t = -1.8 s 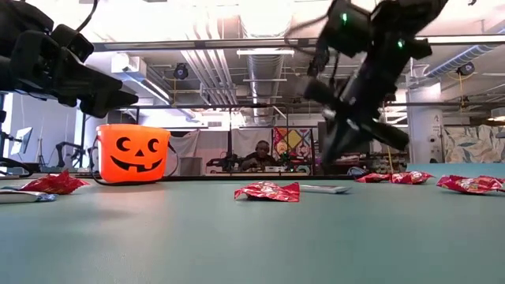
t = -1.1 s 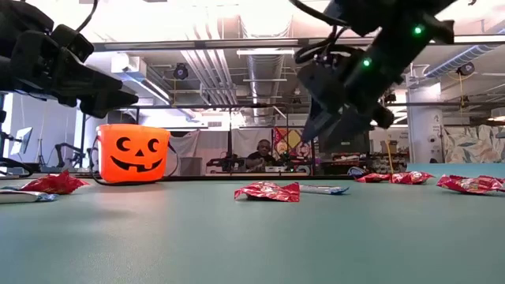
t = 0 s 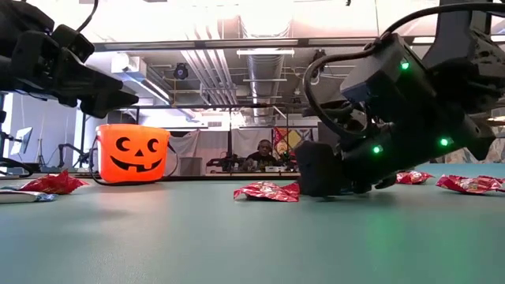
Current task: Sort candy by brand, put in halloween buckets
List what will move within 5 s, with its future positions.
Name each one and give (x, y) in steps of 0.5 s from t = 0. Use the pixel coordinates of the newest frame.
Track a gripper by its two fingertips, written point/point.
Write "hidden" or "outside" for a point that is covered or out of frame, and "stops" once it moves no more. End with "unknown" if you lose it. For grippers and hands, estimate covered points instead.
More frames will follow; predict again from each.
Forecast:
blue and white candy bar: (325, 190) hidden hidden (331, 79) hidden hidden hidden hidden hidden hidden hidden
robot's right gripper: (305, 206)/(325, 203) (316, 221)/(328, 217) (313, 205)/(321, 203) (313, 81)/(319, 87) outside outside outside outside outside (431, 23)/(424, 38) (421, 33)/(414, 43)

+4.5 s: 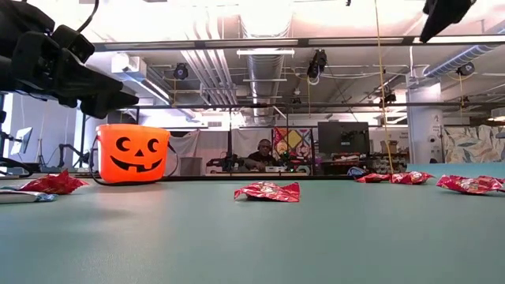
red candy packet: (268, 192) (268, 192) (268, 192) (268, 192) (268, 192) (268, 192) (259, 190) (235, 187) (215, 185) (200, 184) (200, 184)
robot's right gripper: (431, 23)/(424, 38) (421, 33)/(414, 43) (475, 50)/(461, 58) (473, 38)/(451, 55) (439, 45)/(429, 65) (367, 82)/(360, 101) (270, 140)/(270, 154) (214, 185)/(221, 180) (204, 72)/(215, 77) (273, 39)/(279, 44) (312, 99)/(307, 104)

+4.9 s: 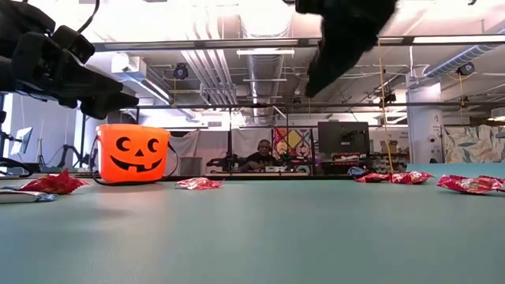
robot's left gripper: (137, 101)/(122, 89) (137, 101)/(122, 89) (137, 101)/(122, 89) (137, 101)/(122, 89) (137, 101)/(122, 89) (137, 101)/(122, 89) (137, 101)/(122, 89) (137, 101)/(122, 89) (139, 103)/(129, 94) (142, 84)/(143, 56) (156, 52)/(149, 20)
robot's right gripper: (308, 88)/(309, 93) (297, 117)/(291, 121) (307, 93)/(301, 101) (334, 108)/(328, 114) (341, 106)/(336, 111) (313, 88)/(312, 97) (311, 89)/(311, 98) (264, 47)/(269, 63) (292, 4)/(293, 27) (302, 14)/(305, 33) (309, 26)/(311, 42)

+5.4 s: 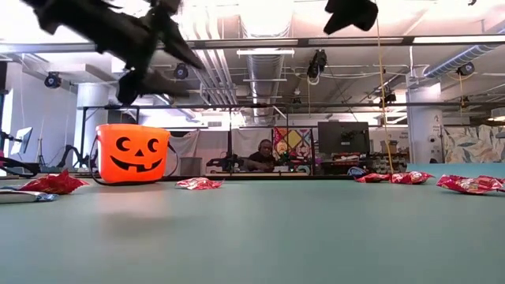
red candy packet: (200, 184) (199, 183) (198, 183) (195, 178) (187, 152) (159, 133) (143, 121) hidden hidden hidden hidden
robot's left gripper: (190, 94)/(204, 73) (195, 155)/(218, 150) (188, 182)/(211, 181) (184, 189)/(191, 190) (194, 132)/(194, 131) (155, 90)/(155, 90) (143, 134)/(143, 134) (140, 150)/(141, 150) (138, 118)/(152, 120) (151, 79)/(169, 75) (46, 164)/(65, 173)
robot's right gripper: (327, 13)/(327, 31) outside/(345, 9) outside/(372, 13) (383, 15)/(383, 29) (380, 23)/(382, 32) (373, 12)/(374, 24) outside outside outside outside/(417, 6) outside/(428, 2)

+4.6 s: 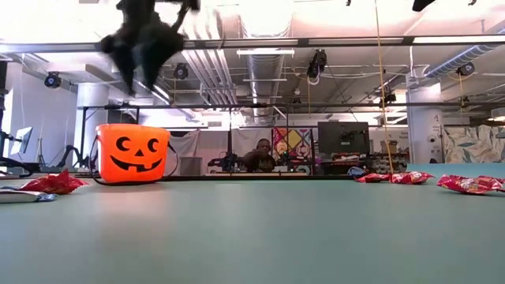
red candy packet: (54, 184) (50, 184) (47, 184) (75, 158) (124, 115) (154, 88) hidden hidden hidden hidden hidden
robot's left gripper: (128, 97)/(146, 96) (51, 174)/(71, 181) (44, 187)/(62, 193) (73, 176)/(73, 176) (148, 114)/(149, 114) (141, 96)/(142, 96) (141, 132)/(142, 132) (137, 132)/(147, 132) (172, 52)/(189, 43) outside (101, 2)/outside
robot's right gripper: outside/(417, 6) outside/(428, 3) outside/(427, 4) outside outside outside outside outside (399, 22)/(397, 37) outside outside

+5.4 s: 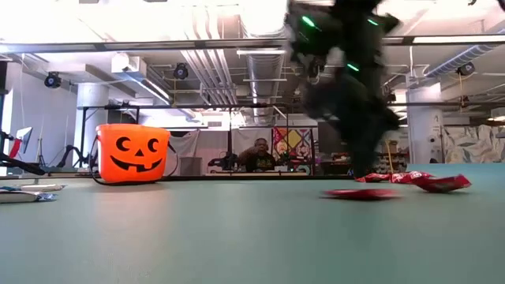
red candy packet: (361, 194) (309, 193) (309, 193) (298, 189) (287, 185) (276, 181) hidden hidden hidden hidden hidden
robot's left gripper: outside (173, 3)/outside (283, 71)/(293, 49) (306, 147)/(327, 138) (291, 197)/(311, 201) (277, 180)/(280, 180) (212, 92)/(213, 92) (142, 121)/(142, 122) (129, 141)/(134, 143) (134, 92)/(151, 92) (176, 22)/(187, 2)
robot's right gripper: (366, 174)/(371, 175) (336, 84)/(339, 86) outside outside outside outside outside/(352, 4) (329, 26)/(339, 32) (344, 27)/(353, 34) (363, 61)/(373, 66) (434, 144)/(441, 136)

